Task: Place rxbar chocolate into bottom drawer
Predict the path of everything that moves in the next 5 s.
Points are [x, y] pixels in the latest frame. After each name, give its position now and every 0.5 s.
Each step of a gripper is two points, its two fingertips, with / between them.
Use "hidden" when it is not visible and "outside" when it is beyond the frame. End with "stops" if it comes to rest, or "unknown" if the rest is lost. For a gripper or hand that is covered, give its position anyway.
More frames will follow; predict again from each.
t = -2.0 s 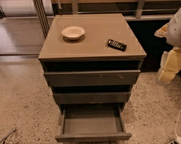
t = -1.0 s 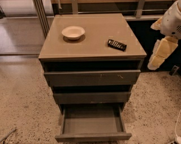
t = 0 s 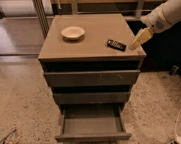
robot gripper with yellow fingers: [131, 48]/[132, 42] [124, 48]/[126, 42] [120, 50]/[123, 43] [119, 49]/[122, 43] [118, 47]/[121, 42] [116, 48]/[120, 42] [113, 49]/[119, 41] [113, 53]/[119, 41] [112, 53]/[119, 41] [112, 51]/[118, 41] [113, 49]/[117, 41]

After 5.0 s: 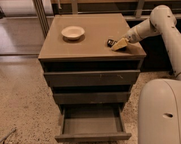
black rxbar chocolate bar: [117, 45] [118, 44] [119, 43] [119, 42] [121, 41] [129, 43] [131, 47] [129, 53] [121, 66] [117, 76] [113, 87]
robot gripper with yellow fingers: [113, 49]/[117, 41] [114, 47]/[116, 41] [115, 46]/[116, 41] [115, 44]/[115, 40] [117, 44]/[118, 38] [125, 46]/[125, 36] [128, 51]/[128, 39] [125, 57]/[125, 45] [117, 71]/[117, 57] [113, 81]/[112, 68] [109, 92]/[107, 80]

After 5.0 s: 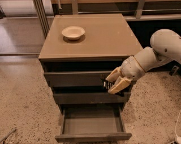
black rxbar chocolate bar: [113, 87] [112, 94] [110, 100] [109, 105] [108, 108] [107, 112] [107, 112] [107, 113] [107, 113] [107, 114] [106, 115]
robot gripper with yellow fingers: [109, 92]/[107, 80] [108, 98]/[105, 87] [107, 104]/[104, 94] [106, 109]/[103, 98] [106, 112]/[103, 102] [105, 116]/[103, 106] [104, 116]/[102, 107] [105, 117]/[103, 108] [104, 116]/[103, 108] [104, 118]/[104, 110] [104, 119]/[103, 111]

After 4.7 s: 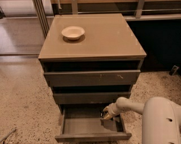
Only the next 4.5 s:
black rxbar chocolate bar: [107, 115] [106, 115] [107, 117] [108, 119] [108, 120] [108, 120] [108, 121] [107, 121] [107, 120] [106, 118]
robot gripper with yellow fingers: [104, 119]/[104, 111] [104, 119]/[103, 111] [105, 120]/[104, 112] [106, 122]/[105, 114] [106, 123]/[105, 115] [105, 123]/[105, 115] [105, 123]/[105, 116] [105, 123]/[105, 116] [105, 123]/[105, 115] [105, 123]/[105, 113]

